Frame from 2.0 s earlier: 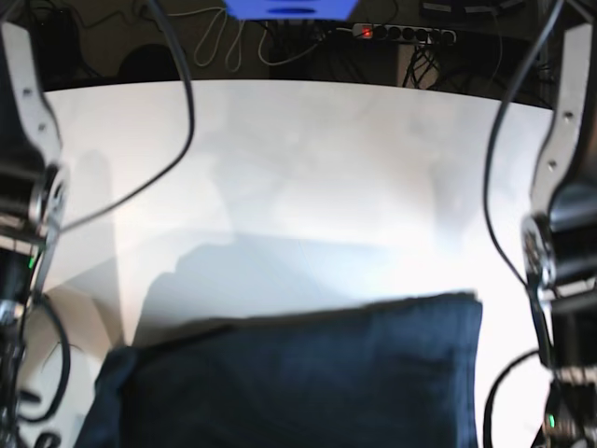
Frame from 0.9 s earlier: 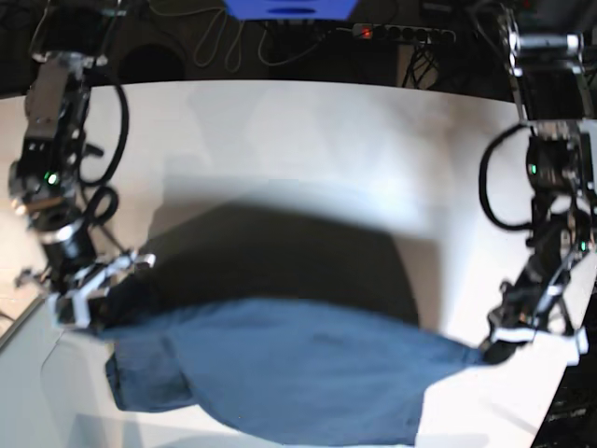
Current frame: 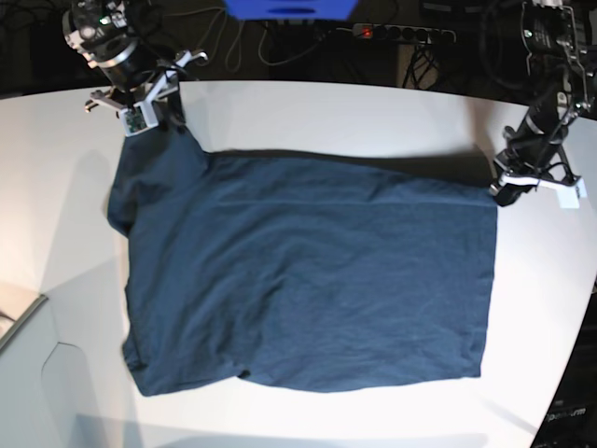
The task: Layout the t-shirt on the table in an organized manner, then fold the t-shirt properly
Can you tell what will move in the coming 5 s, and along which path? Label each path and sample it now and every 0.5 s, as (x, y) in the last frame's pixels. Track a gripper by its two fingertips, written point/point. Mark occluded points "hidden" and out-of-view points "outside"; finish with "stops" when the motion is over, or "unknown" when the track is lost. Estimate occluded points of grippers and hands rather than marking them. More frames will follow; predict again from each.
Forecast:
dark blue t-shirt: (300, 266) (301, 265) (302, 265) (302, 264) (278, 254) (267, 248) (267, 246) (267, 246) (267, 246) (267, 239) (267, 231)
robot's left gripper: (504, 201)/(503, 202) (513, 193)/(512, 194) (511, 182)/(511, 183) (512, 185)/(511, 186) (511, 185)/(510, 186) (505, 182)/(505, 183) (494, 164)/(493, 165) (494, 165)/(494, 166) (495, 164)/(494, 165) (496, 163)/(495, 163) (490, 137)/(489, 138)
robot's right gripper: (181, 121)/(166, 127) (117, 185)/(88, 188) (115, 220)/(88, 219) (129, 219)/(114, 220) (78, 183)/(76, 183) (85, 180)/(77, 179) (86, 166)/(56, 164) (131, 123)/(103, 119) (135, 112)/(134, 112) (110, 114)/(108, 114) (88, 115)/(86, 115)

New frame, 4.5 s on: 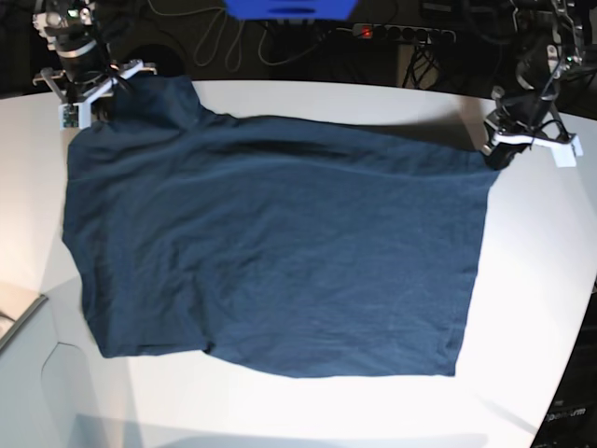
dark blue t-shirt: (267, 239) (267, 231) (267, 231) (273, 266) (276, 275) (279, 281) stops
robot's left gripper: (496, 163)/(495, 163) (490, 137)/(489, 138) (491, 143)/(491, 143) (501, 223)/(501, 223) (504, 272)/(503, 273) (492, 295)/(492, 296) (485, 277)/(482, 280) (498, 237)/(472, 262) (492, 207)/(467, 232) (488, 204)/(463, 229) (473, 210)/(469, 215)
robot's right gripper: (110, 114)/(108, 114) (88, 115)/(86, 115) (91, 142)/(89, 142) (90, 214)/(89, 214) (99, 274)/(98, 274) (108, 287)/(107, 287) (120, 285)/(102, 285) (94, 274)/(68, 273) (98, 246)/(72, 245) (87, 243)/(62, 241) (94, 216)/(70, 212)

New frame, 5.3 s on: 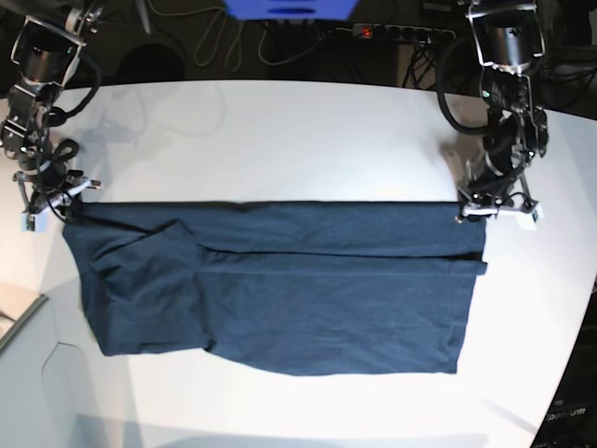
dark blue t-shirt: (275, 282) (277, 260) (287, 273) (288, 278) (288, 295) (285, 352) (273, 425) (268, 381) (266, 316) (268, 260) (271, 220)
robot's left gripper: (472, 205)/(470, 207) (479, 178)/(478, 179) (513, 221)/(512, 222) (514, 225)/(513, 226) (528, 308)/(527, 309) (513, 406)/(512, 407) outside (488, 438)/(487, 439) (470, 296)/(470, 297) (495, 184)/(494, 185) (502, 146)/(501, 147)
robot's right gripper: (81, 213)/(76, 212) (70, 201)/(68, 201) (61, 238)/(59, 238) (61, 242)/(58, 243) (50, 309)/(47, 309) (66, 434)/(64, 434) outside (28, 446)/(25, 446) (50, 279)/(48, 279) (57, 183)/(54, 183) (69, 118)/(67, 119)

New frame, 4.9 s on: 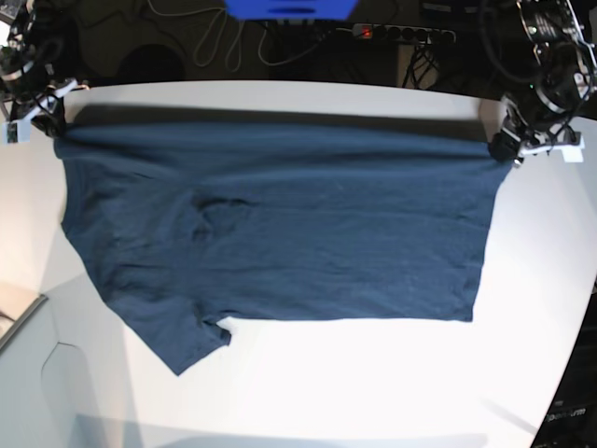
dark blue t-shirt: (271, 227) (271, 209) (272, 208) stops
robot's left gripper: (501, 156)/(500, 157) (486, 121)/(486, 122) (499, 125)/(499, 126) (501, 110)/(490, 140) (525, 187)/(513, 219) (529, 248)/(515, 283) (519, 280)/(494, 310) (507, 256)/(476, 278) (492, 259)/(470, 269) (480, 262)/(478, 263) (471, 263)/(469, 264)
robot's right gripper: (61, 134)/(59, 134) (72, 114)/(70, 115) (66, 113)/(50, 114) (51, 135)/(34, 136) (78, 248)/(49, 252) (124, 297)/(99, 300) (118, 317)/(95, 314) (123, 272)/(99, 272) (128, 268)/(104, 268) (133, 263)/(120, 264) (116, 259)/(115, 259)

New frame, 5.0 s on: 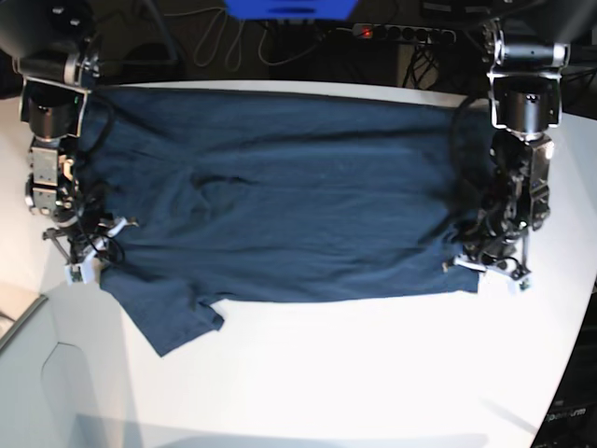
dark blue t-shirt: (271, 203) (271, 190) (269, 174) (265, 164) stops
robot's left gripper: (475, 264)/(473, 265) (487, 271)/(486, 272) (478, 216)/(477, 217) (476, 206)/(475, 206) (481, 190)/(469, 196) (516, 214)/(487, 233) (487, 228)/(458, 246) (484, 226)/(466, 235) (475, 230)/(475, 231) (482, 252)/(481, 252) (482, 252)/(481, 252)
robot's right gripper: (113, 259)/(112, 259) (90, 260)/(89, 260) (92, 203)/(90, 203) (105, 172)/(87, 175) (80, 192)/(52, 194) (82, 213)/(53, 215) (93, 225)/(64, 228) (92, 229)/(63, 232) (92, 230)/(63, 233) (102, 257)/(70, 259) (121, 277)/(91, 278)

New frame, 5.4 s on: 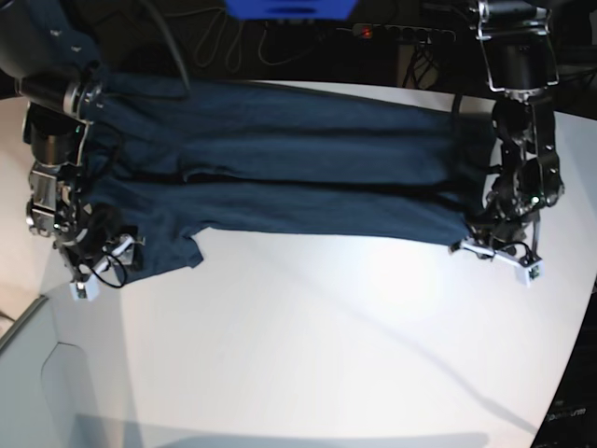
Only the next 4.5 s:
dark blue t-shirt: (265, 164) (267, 176) (270, 185) (274, 181) (279, 176) (276, 162) (275, 158) stops
robot's left gripper: (482, 252)/(481, 252) (483, 255)/(482, 255) (489, 303)/(488, 303) (488, 304)/(487, 304) (493, 277)/(492, 278) (507, 241)/(506, 242) (504, 209)/(504, 210) (505, 204)/(504, 204) (505, 202)/(504, 203) (508, 234)/(507, 234)
robot's right gripper: (139, 264)/(110, 264) (132, 262)/(131, 262) (100, 319)/(99, 319) (96, 309)/(95, 309) (104, 246)/(103, 246) (95, 185)/(93, 185) (104, 174)/(102, 174) (106, 157)/(105, 157) (104, 156)/(103, 156) (100, 156)/(98, 156)

